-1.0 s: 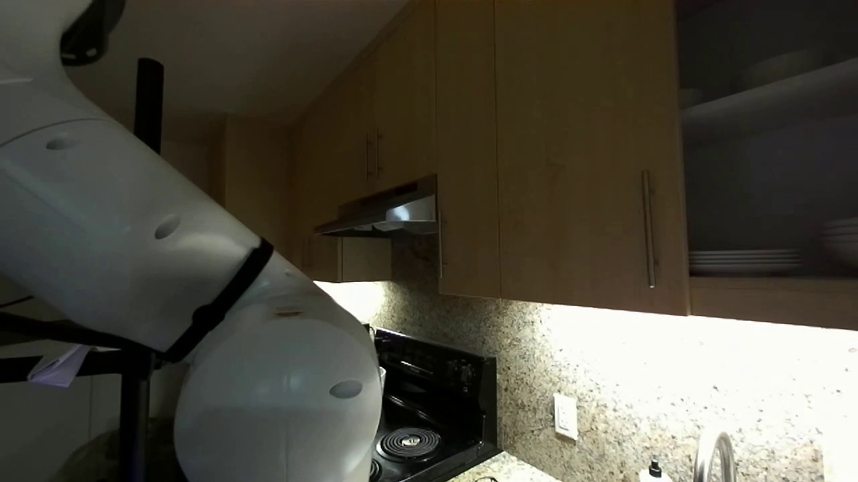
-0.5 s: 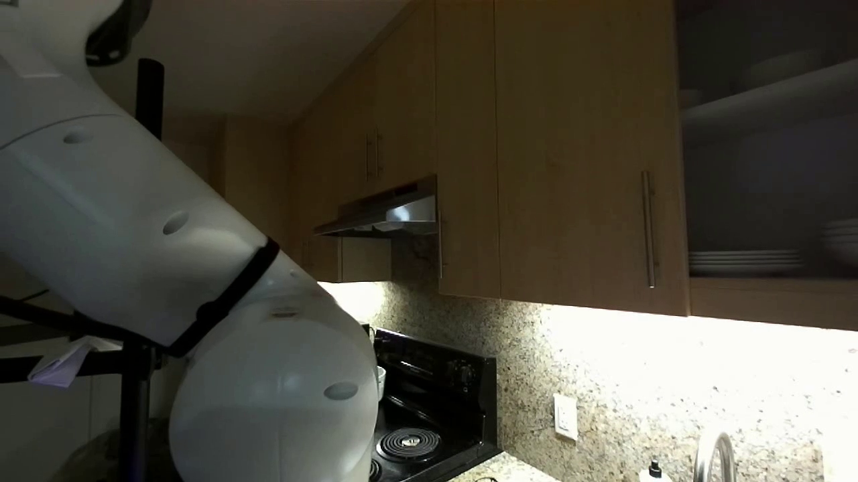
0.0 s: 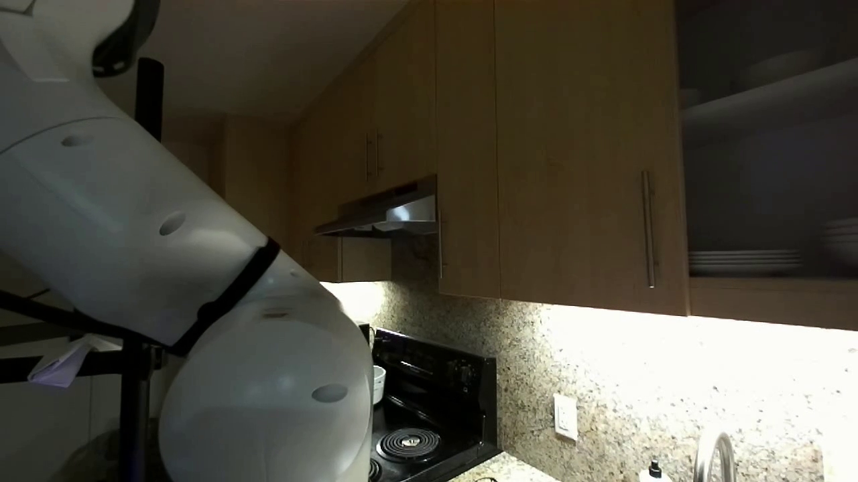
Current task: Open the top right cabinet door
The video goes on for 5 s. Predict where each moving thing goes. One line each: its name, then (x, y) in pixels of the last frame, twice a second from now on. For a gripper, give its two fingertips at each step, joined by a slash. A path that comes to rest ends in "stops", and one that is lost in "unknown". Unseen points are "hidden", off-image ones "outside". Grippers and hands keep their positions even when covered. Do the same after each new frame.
gripper: outside outside outside outside/(677, 38) (711, 27)/(597, 97) (619, 96)/(549, 135) (586, 134)/(537, 160) (604, 168)/(560, 187) (616, 208)/(574, 221) (613, 232)/(571, 242) (608, 243)/(566, 251)

